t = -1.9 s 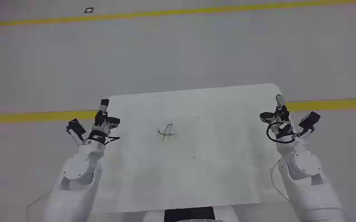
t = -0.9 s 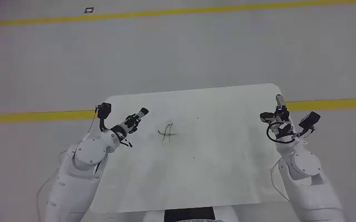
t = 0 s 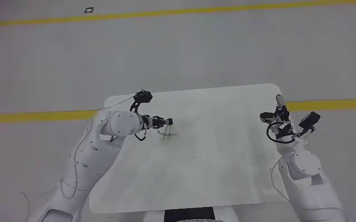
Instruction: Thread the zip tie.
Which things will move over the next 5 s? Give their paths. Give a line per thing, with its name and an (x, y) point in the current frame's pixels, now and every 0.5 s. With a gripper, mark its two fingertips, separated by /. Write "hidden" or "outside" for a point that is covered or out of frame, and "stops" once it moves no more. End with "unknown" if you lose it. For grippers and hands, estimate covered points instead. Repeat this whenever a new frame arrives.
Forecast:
robot's left gripper: (146, 121)/(172, 121) (152, 124)/(178, 125) (153, 118)/(180, 128) (153, 123)/(180, 133) (153, 125)/(180, 135) (153, 125)/(180, 133) (154, 123)/(181, 132) (158, 125)/(179, 133) (163, 131)/(168, 133) (166, 130)/(169, 131) (168, 130)/(172, 131)

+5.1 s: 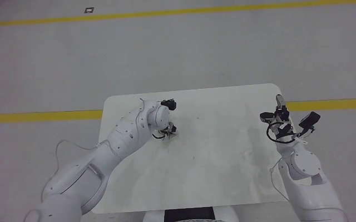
black zip tie: (170, 131) (170, 131) (170, 131) (169, 131) (168, 130) (167, 130) (166, 137) (167, 145) (166, 149) (164, 137) (164, 121)
robot's left gripper: (168, 130)/(172, 131) (169, 130)/(172, 131) (170, 130)/(170, 130) (170, 127)/(170, 127) (169, 127)/(170, 128) (169, 126)/(169, 126) (169, 141)/(169, 142) (168, 153)/(168, 153) (167, 147)/(167, 147) (164, 131)/(164, 131) (166, 118)/(167, 118)

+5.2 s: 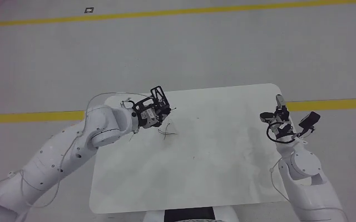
black zip tie: (165, 113) (160, 109) (155, 111) (152, 124) (149, 135) (149, 138) (149, 140) (151, 141) (153, 140) (156, 139) (156, 139)
robot's left gripper: (168, 111)/(169, 112) (167, 112)/(167, 112) (156, 104)/(156, 104) (154, 117)/(154, 117) (154, 138)/(154, 138) (155, 140)/(155, 141) (153, 143)/(153, 144) (154, 141)/(154, 141) (156, 141)/(156, 142) (159, 139)/(159, 140) (161, 140)/(161, 141)
robot's right gripper: (280, 94)/(264, 113) (280, 94)/(264, 113) (280, 94)/(264, 113) (280, 94)/(264, 113) (280, 94)/(264, 113) (278, 94)/(263, 114) (223, 111)/(225, 128) (211, 117)/(217, 130) (186, 129)/(199, 140) (179, 139)/(187, 160) (173, 136)/(180, 160)

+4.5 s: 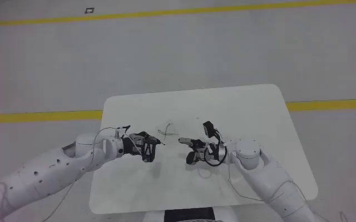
black zip tie: (156, 139) (156, 139) (157, 139) (157, 139) (157, 139) (157, 139) (157, 139) (160, 139) (164, 138) (166, 138) (166, 140)
robot's left gripper: (159, 139)/(159, 140) (161, 140)/(161, 141) (160, 139)/(160, 140) (160, 139)/(160, 140) (160, 139)/(160, 140) (160, 139)/(160, 140) (160, 139)/(160, 140) (160, 139)/(160, 140) (160, 131)/(158, 148) (151, 125)/(154, 159) (147, 126)/(156, 160)
robot's right gripper: (179, 139)/(187, 160) (173, 136)/(180, 160) (169, 136)/(175, 161) (167, 133)/(171, 153) (165, 141)/(167, 147) (165, 142)/(165, 145) (164, 142)/(165, 145) (165, 143)/(165, 143) (169, 141)/(169, 141) (171, 143)/(172, 144) (173, 145)/(174, 145)

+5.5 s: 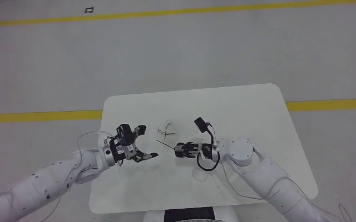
black zip tie: (166, 145) (171, 150) (173, 150) (173, 153) (173, 155) (178, 149) (184, 142) (183, 144) (183, 143) (177, 152) (174, 155)
robot's left gripper: (145, 126)/(158, 157) (147, 135)/(162, 159) (147, 139)/(163, 159) (144, 141)/(159, 155) (144, 145)/(160, 159) (144, 134)/(160, 147) (155, 119)/(169, 126) (159, 121)/(170, 122) (154, 132)/(162, 133) (152, 145)/(158, 143) (154, 150)/(160, 148)
robot's right gripper: (174, 149)/(174, 149) (179, 153)/(179, 153) (180, 154)/(180, 154) (182, 156)/(182, 156) (182, 158)/(182, 158) (186, 151)/(186, 151) (193, 146)/(193, 146) (190, 148)/(190, 148) (190, 147)/(190, 147) (186, 155)/(186, 155) (183, 159)/(183, 159)

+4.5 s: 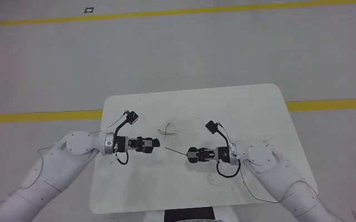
black zip tie: (177, 152) (174, 155) (170, 159) (167, 160) (165, 161) stops
robot's left gripper: (152, 145)/(158, 143) (154, 150)/(160, 148) (158, 153)/(160, 146) (160, 162)/(160, 154) (162, 166)/(162, 159) (163, 166)/(162, 159) (166, 167)/(167, 163) (167, 167)/(167, 163) (168, 166)/(168, 163) stops
robot's right gripper: (186, 155)/(186, 155) (183, 159)/(183, 159) (179, 162)/(179, 162) (176, 162)/(176, 162) (172, 164)/(172, 164) stops

